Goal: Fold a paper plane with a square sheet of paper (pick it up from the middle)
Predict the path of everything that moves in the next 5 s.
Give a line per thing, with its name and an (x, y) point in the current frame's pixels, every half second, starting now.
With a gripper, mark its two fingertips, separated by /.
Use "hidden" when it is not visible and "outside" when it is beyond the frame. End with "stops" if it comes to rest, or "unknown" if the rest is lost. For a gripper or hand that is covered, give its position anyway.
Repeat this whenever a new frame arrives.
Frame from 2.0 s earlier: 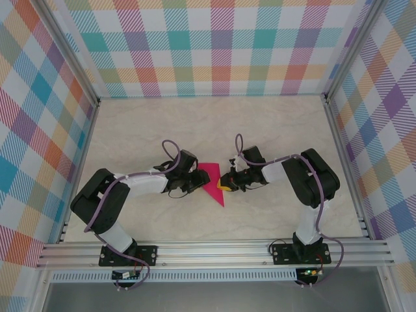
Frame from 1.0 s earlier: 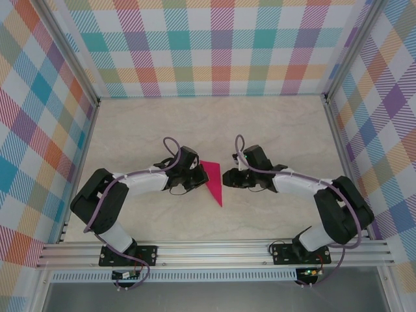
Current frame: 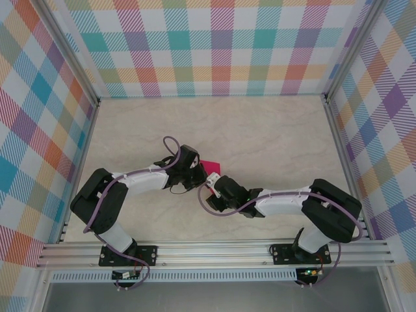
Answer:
red paper sheet: (207, 177) (207, 177) (206, 177) (203, 180) (200, 182) (198, 185) (196, 186) (195, 188) (192, 189) stops
robot's left gripper: (207, 180)/(207, 179) (206, 179)/(206, 179) (206, 179)/(206, 179) (196, 182)/(206, 176) (183, 178)/(197, 170) (179, 182)/(191, 174) (181, 184)/(188, 179) (184, 185)/(191, 180) (182, 189)/(190, 182) (180, 189)/(184, 185) (182, 186)/(184, 185)
robot's right gripper: (209, 198)/(215, 192) (210, 195)/(215, 190) (213, 192)/(214, 190) (213, 191)/(213, 191) (207, 190)/(207, 190) (205, 196)/(205, 196) (205, 197)/(205, 197) (203, 199)/(204, 199) (200, 200)/(201, 200) (199, 202)/(200, 201) (197, 202)/(198, 201)

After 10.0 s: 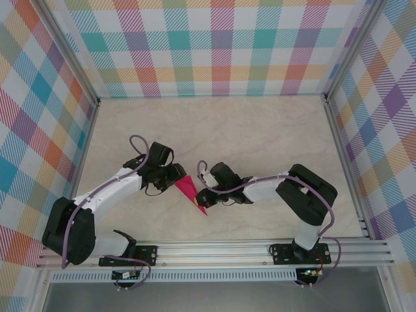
robot's left gripper: (172, 183)/(183, 176) (175, 189)/(182, 184) (180, 188)/(185, 184) (186, 185)/(191, 182) (190, 186)/(194, 183) (189, 181)/(189, 181) (188, 186)/(188, 186) (189, 185)/(189, 185) stops

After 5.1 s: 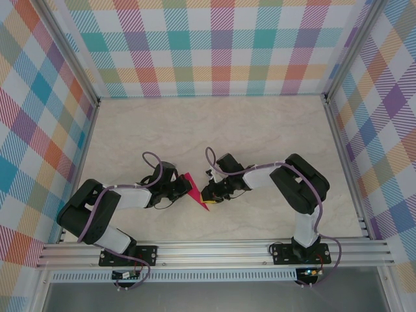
robot's right gripper: (201, 202)/(203, 202) (199, 203)/(204, 203) (200, 202)/(202, 202) (202, 204)/(203, 204) (203, 206)/(206, 205) (205, 206)/(205, 206) (204, 205)/(207, 205) (206, 205)/(210, 204) (208, 205)/(210, 205) (204, 198)/(204, 198) (195, 203)/(196, 203)

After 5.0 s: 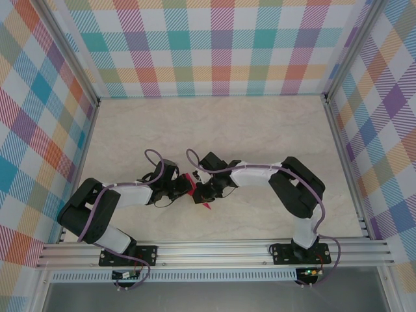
red paper sheet: (191, 188) (191, 188) (191, 188) (191, 188) (192, 188) (197, 185) (200, 183) stops
robot's left gripper: (191, 188)/(191, 188) (191, 188)/(191, 188) (191, 188)/(191, 188) (191, 188)/(191, 188) (192, 188)/(192, 188) (198, 184)/(198, 184) (201, 183)/(201, 183) (198, 183)/(198, 183) (196, 180)/(196, 180) (196, 183)/(196, 183) (191, 178)/(191, 178)
robot's right gripper: (195, 203)/(196, 202) (200, 203)/(200, 203) (203, 206)/(204, 206) (207, 206)/(208, 206) (210, 208)/(211, 208) (210, 201)/(212, 201) (202, 193)/(204, 194) (205, 195)/(206, 195) stops

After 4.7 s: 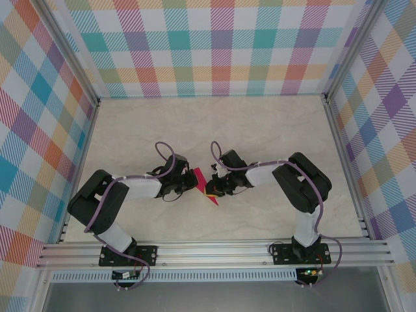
robot's left gripper: (195, 181)/(196, 181) (190, 177)/(190, 177) (190, 176)/(190, 176) (186, 173)/(186, 173) (181, 168)/(181, 168) (184, 161)/(184, 161) (199, 180)/(199, 180) stops
robot's right gripper: (205, 195)/(206, 195) (206, 195)/(206, 195) (206, 195)/(206, 195) (206, 195)/(206, 195) (206, 195)/(206, 195) (206, 195)/(206, 195) (206, 194)/(206, 194) (204, 192)/(206, 192) (210, 200)/(211, 200) (216, 205)/(218, 205) (212, 193)/(215, 193)

